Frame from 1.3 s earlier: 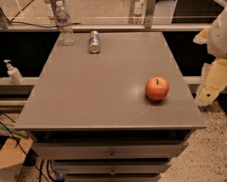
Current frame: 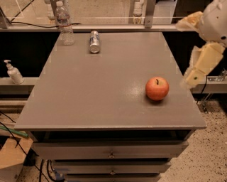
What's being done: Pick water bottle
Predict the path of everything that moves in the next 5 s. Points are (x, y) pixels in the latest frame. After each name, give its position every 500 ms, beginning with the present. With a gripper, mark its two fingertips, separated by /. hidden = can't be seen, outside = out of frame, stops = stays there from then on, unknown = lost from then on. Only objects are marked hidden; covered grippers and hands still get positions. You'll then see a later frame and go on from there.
robot gripper: (184, 86)/(177, 26) (181, 85)/(173, 25) (167, 83)/(166, 26) (138, 74)/(144, 21) (113, 65)/(125, 16) (110, 65)/(123, 17) (101, 64)/(118, 18) (89, 59)/(110, 19) (79, 53)/(102, 19) (76, 49)/(98, 18) (69, 46)/(92, 17)

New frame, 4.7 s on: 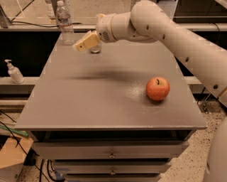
clear plastic water bottle: (65, 24) (65, 24) (65, 24) (65, 24) (65, 24) (65, 24) (65, 24) (65, 24) (65, 24) (65, 21) (66, 15)
robot gripper: (74, 48)/(97, 17) (67, 46)/(90, 17) (60, 43)/(85, 16) (56, 39)/(82, 16) (50, 35)/(78, 14) (47, 33)/(75, 13) (44, 31)/(73, 14) (47, 26)/(70, 14) (51, 22)/(67, 15) (56, 19)/(67, 14) (56, 11)/(68, 6)

